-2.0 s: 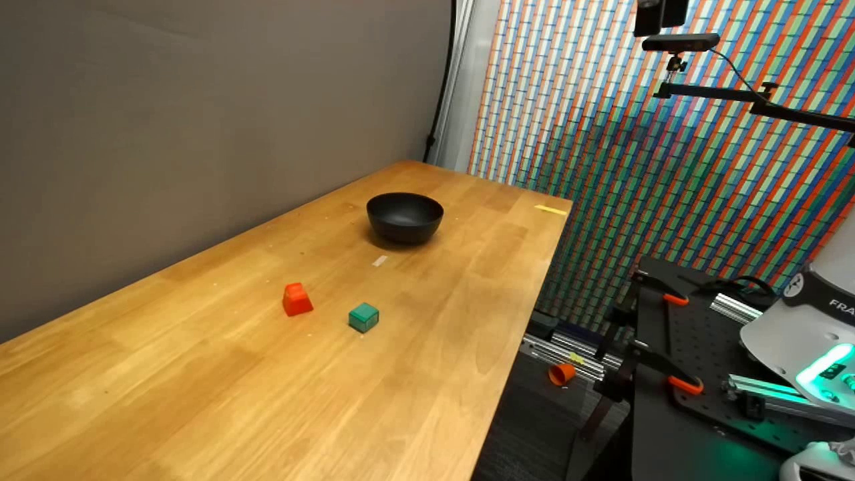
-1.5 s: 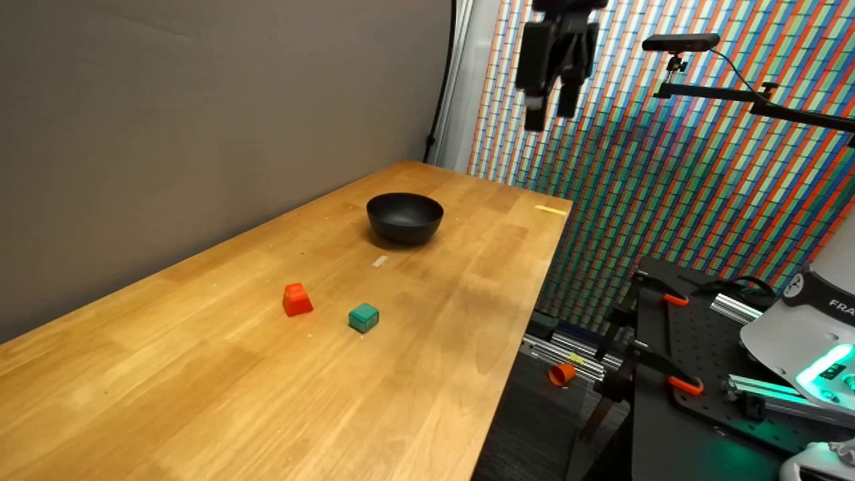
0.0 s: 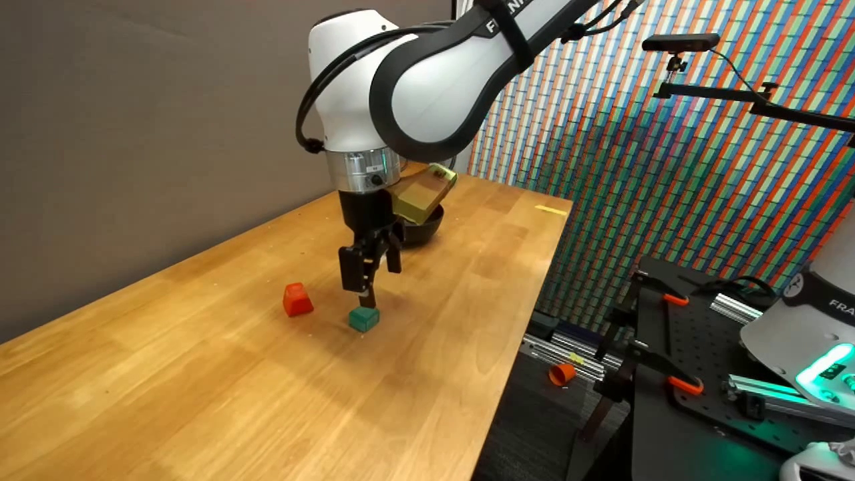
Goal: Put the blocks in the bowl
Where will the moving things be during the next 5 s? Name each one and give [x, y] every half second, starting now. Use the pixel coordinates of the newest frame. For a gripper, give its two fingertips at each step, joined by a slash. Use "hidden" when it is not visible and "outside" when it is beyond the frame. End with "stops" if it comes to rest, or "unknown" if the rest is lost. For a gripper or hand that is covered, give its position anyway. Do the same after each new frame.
green block: [363, 318] [365, 301] [367, 284] [379, 248] [402, 203] [401, 217] [398, 227] stops
gripper: [393, 271]/[370, 304] [380, 297]/[358, 331] [368, 310]/[358, 326] [385, 242]/[376, 255] [410, 196]/[401, 207] [413, 193]/[393, 216] [373, 249]/[349, 280] [343, 266]/[322, 301] [324, 277]/[308, 313] [314, 291]/[302, 325] [310, 295]/[300, 322]

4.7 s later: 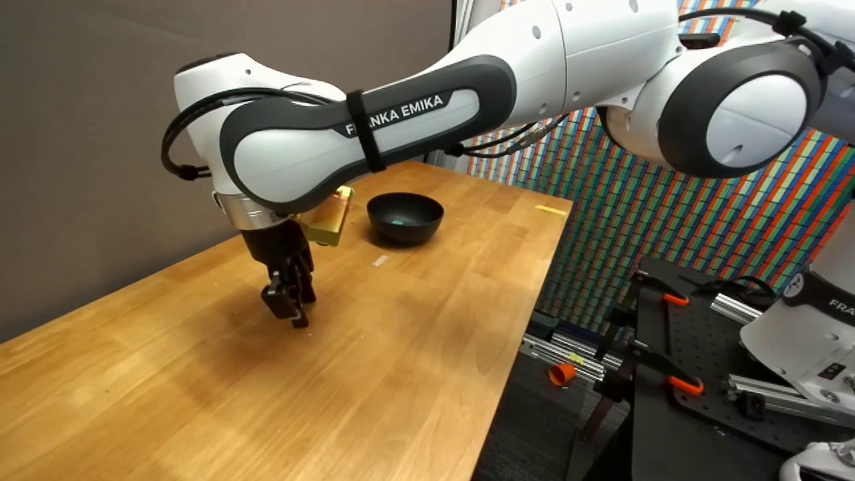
red block: hidden [289, 303] [289, 303] [303, 304] [322, 307] [329, 311] [329, 311] [329, 311] [340, 287] [358, 214] [380, 184]
gripper: [310, 299]/[302, 323] [307, 276]/[286, 312] [302, 260]/[261, 292] [325, 278]/[286, 303] [337, 292]/[314, 309] [337, 285]/[296, 324] [336, 290]/[302, 331] [340, 296]/[323, 328] [348, 295]/[339, 314] [368, 210]/[358, 224] [391, 178]/[378, 191]

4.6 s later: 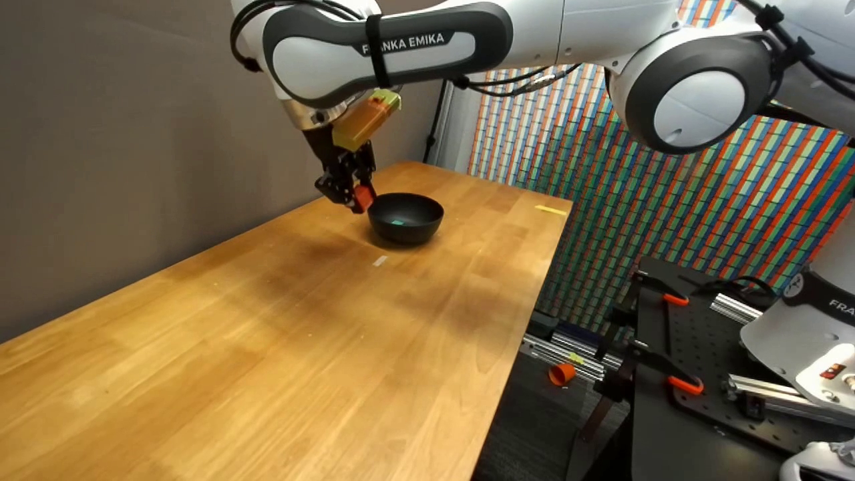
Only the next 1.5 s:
red block: [362, 196] [385, 181] [391, 194] [397, 209]
gripper: [372, 196]/[361, 210] [396, 178]/[383, 191] [405, 173]/[380, 195] [391, 129]/[362, 150]

